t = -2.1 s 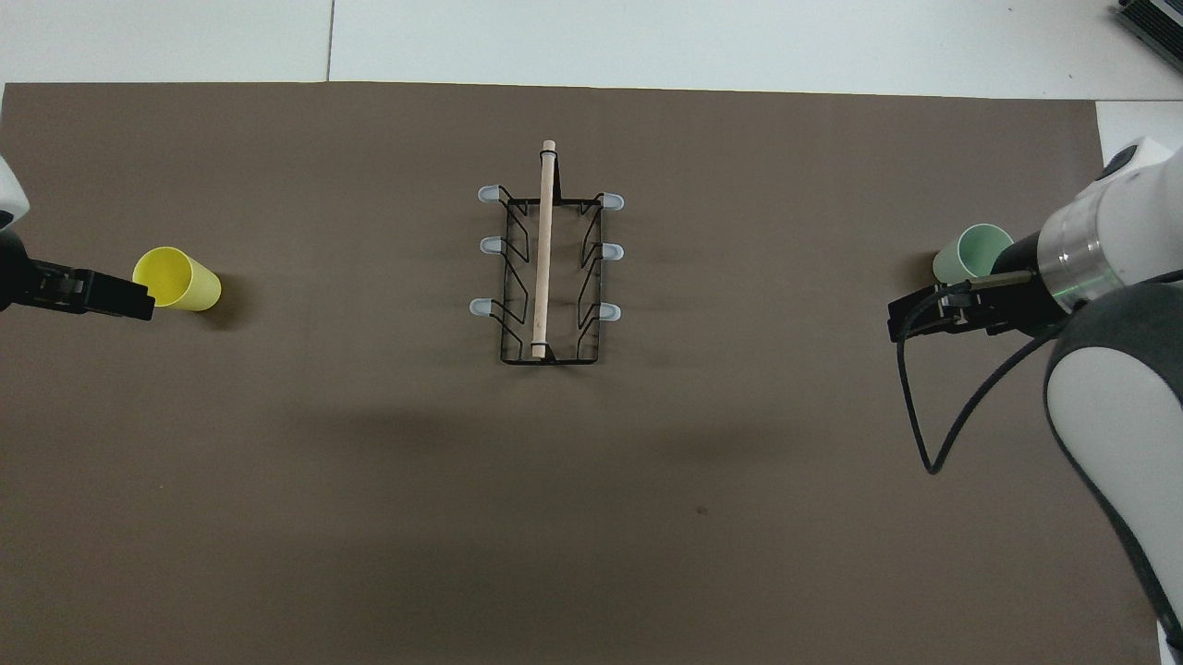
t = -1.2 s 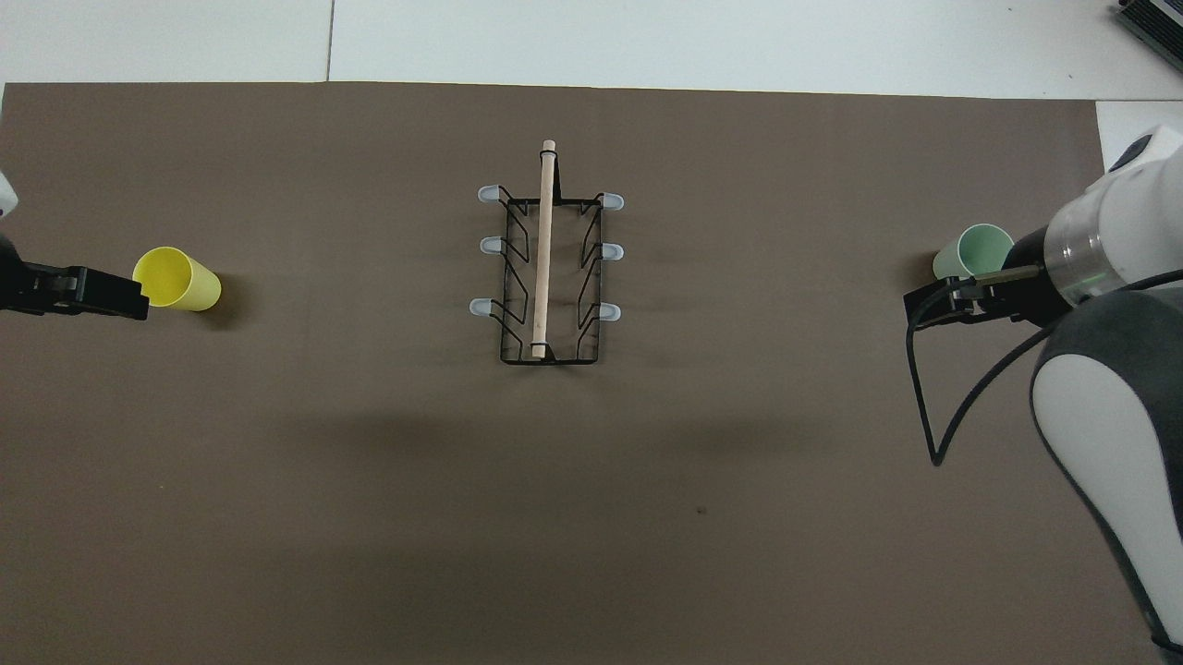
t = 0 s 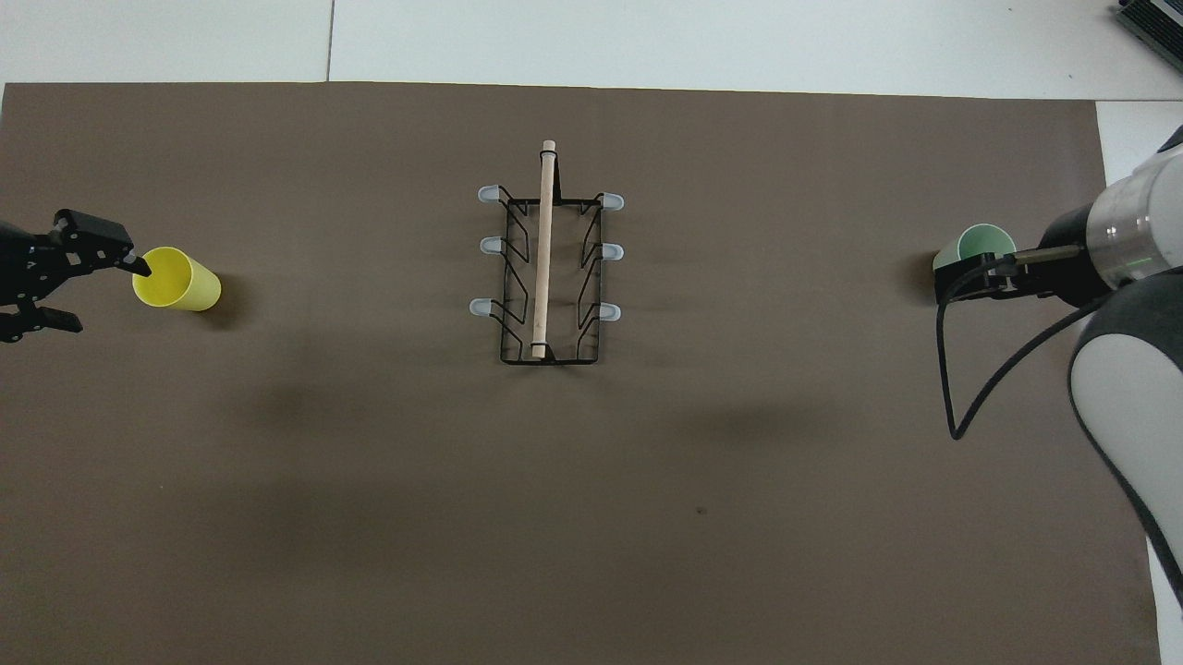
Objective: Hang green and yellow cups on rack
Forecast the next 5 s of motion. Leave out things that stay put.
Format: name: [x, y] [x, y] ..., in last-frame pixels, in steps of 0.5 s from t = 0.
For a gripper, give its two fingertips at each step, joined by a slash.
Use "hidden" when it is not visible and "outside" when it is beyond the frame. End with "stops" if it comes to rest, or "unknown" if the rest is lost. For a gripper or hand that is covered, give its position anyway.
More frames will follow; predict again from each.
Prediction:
yellow cup: [177, 279] [177, 279] [177, 279] [177, 279] [178, 278] [183, 272] [200, 254] [206, 221] [187, 185] [179, 152] [231, 179]
robot's left gripper: [134, 267]/[69, 320] [125, 222]/[84, 289] [97, 222]/[71, 287] [120, 236]/[121, 300] [154, 261]/[172, 319] [180, 249]/[206, 303] [197, 233]/[221, 281] [206, 204]/[227, 246] [175, 144]/[194, 194] [165, 113]/[173, 168] [230, 126]/[215, 177]
robot's right gripper: [1039, 287]/[946, 293] [1073, 278]/[994, 307] [1049, 265]/[1008, 340] [1063, 251]/[1055, 336] [1076, 246]/[1080, 333] [1074, 247]/[1094, 330] [999, 231]/[1030, 303] [976, 230]/[1005, 297] [933, 250]/[958, 312] [933, 250]/[955, 311] [942, 248]/[967, 307]

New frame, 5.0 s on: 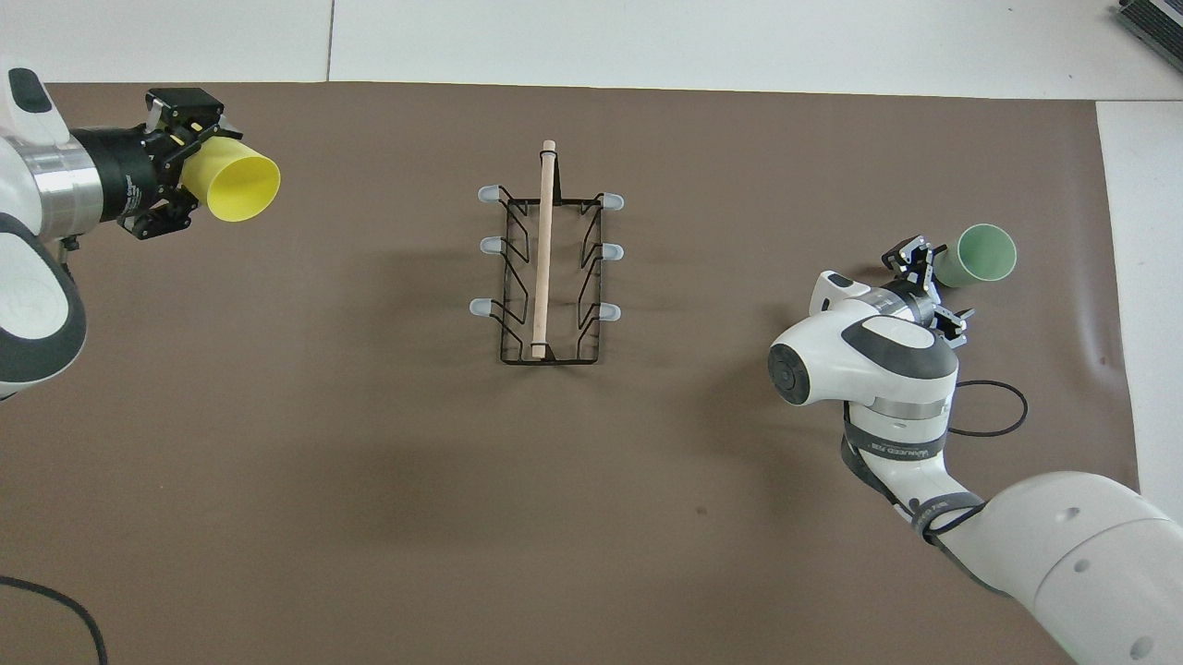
yellow cup: [231, 179] [336, 223] [426, 247] [471, 281] [491, 308] stops
green cup: [974, 255] [981, 254] [987, 254] [991, 256] [994, 258] [997, 252] [1005, 246] [1018, 246] [923, 267] [818, 275] [743, 286]
robot's left gripper: [230, 126]/[215, 177] [359, 175]/[320, 204] [466, 215]/[421, 231] [487, 245]/[443, 257] [507, 270]/[463, 280] [524, 288]/[456, 300] [441, 281]/[370, 284] [277, 282]/[198, 271] [165, 277]/[73, 258] [119, 301]/[24, 284] [108, 307]/[14, 292]
robot's right gripper: [942, 248]/[967, 307] [951, 239]/[982, 295] [963, 237]/[997, 290] [961, 237]/[997, 290] [969, 241]/[995, 278] [969, 233]/[993, 271] [984, 208]/[1003, 252] [988, 220]/[988, 273] [932, 244]/[910, 297] [823, 255]/[797, 302] [745, 267]/[719, 313]

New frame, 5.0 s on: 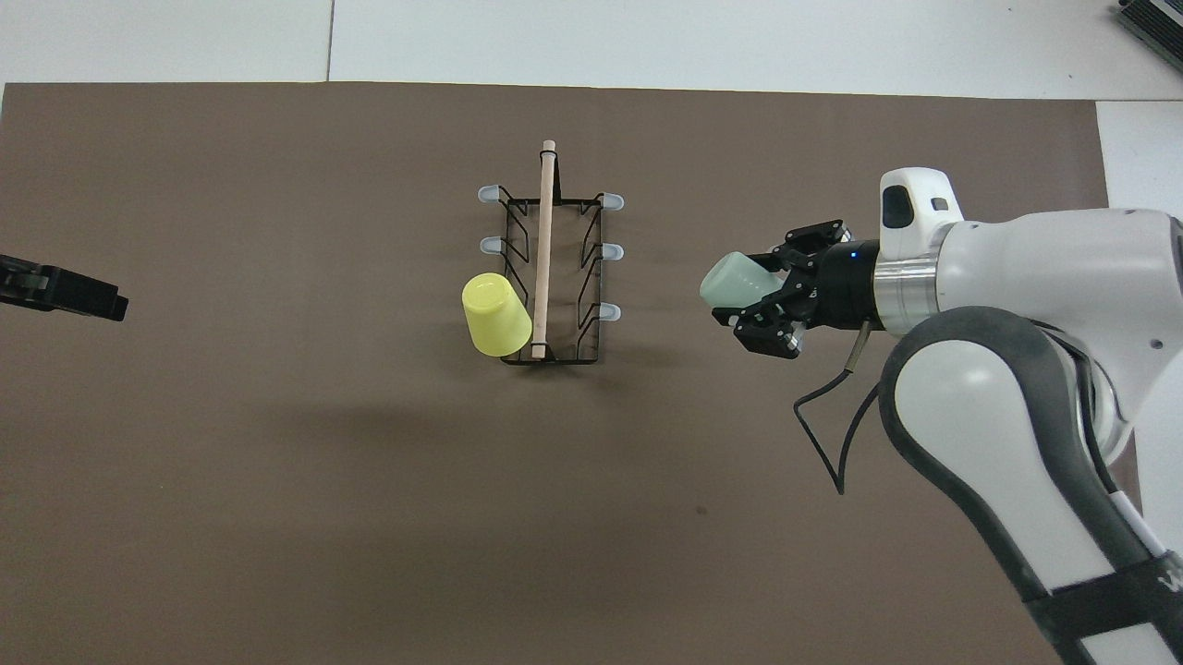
green cup: [743, 286] [733, 283] [707, 275] [640, 284] [602, 304] [604, 305] [601, 302] [596, 298] stops
robot's right gripper: [745, 267]/[719, 313] [742, 265]/[715, 310] [713, 252]/[689, 302] [644, 248]/[612, 298] [603, 279]/[568, 327] [607, 277]/[572, 323] [605, 276]/[571, 322] [600, 271]/[567, 316] [594, 255]/[559, 300] stops

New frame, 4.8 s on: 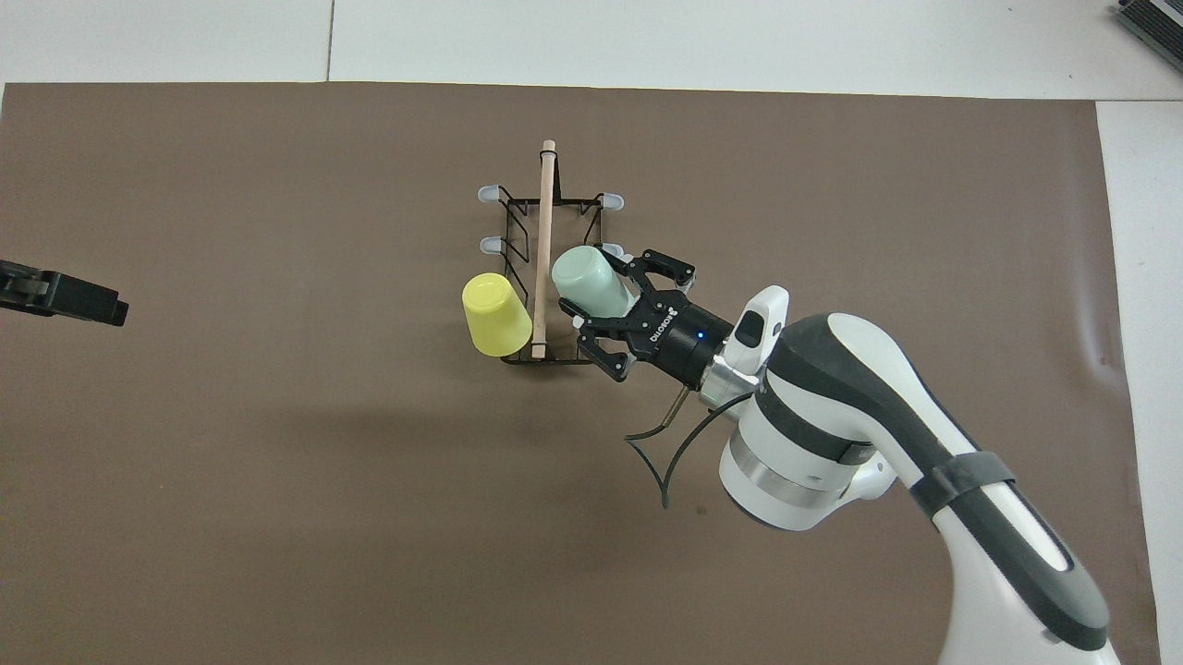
green cup: [593, 286] [595, 294] [597, 309] [601, 325] stops
robot's right gripper: [597, 258]/[563, 301] [599, 267]/[565, 308] [602, 281]/[569, 323] [612, 296]/[581, 338] [606, 306]/[577, 347] [617, 302]/[580, 355] [633, 289]/[589, 345] [644, 280]/[603, 343] [703, 248]/[674, 319] [801, 242]/[789, 319] [864, 242]/[855, 321]

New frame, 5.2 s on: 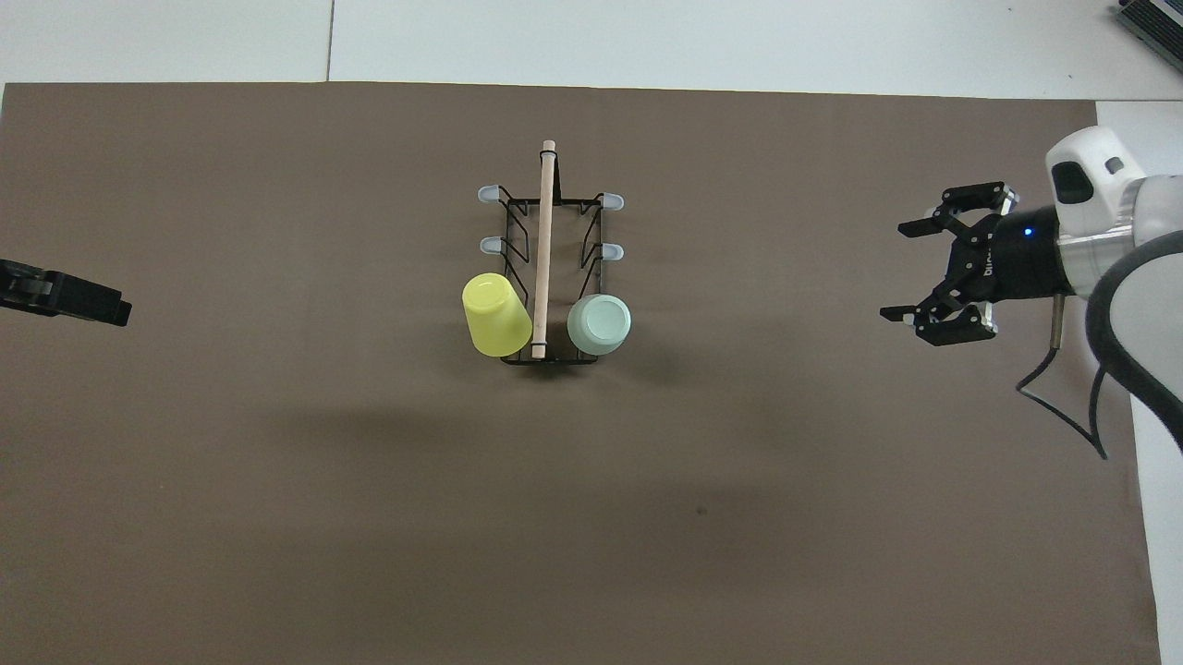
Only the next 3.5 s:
robot's right gripper: [906, 234]/[888, 310] [969, 244]/[929, 303] [994, 285]/[931, 321] [989, 328]/[912, 330] [1042, 326]/[956, 322] [1050, 304]/[961, 301] [1049, 295]/[956, 292] [1045, 300]/[947, 300]

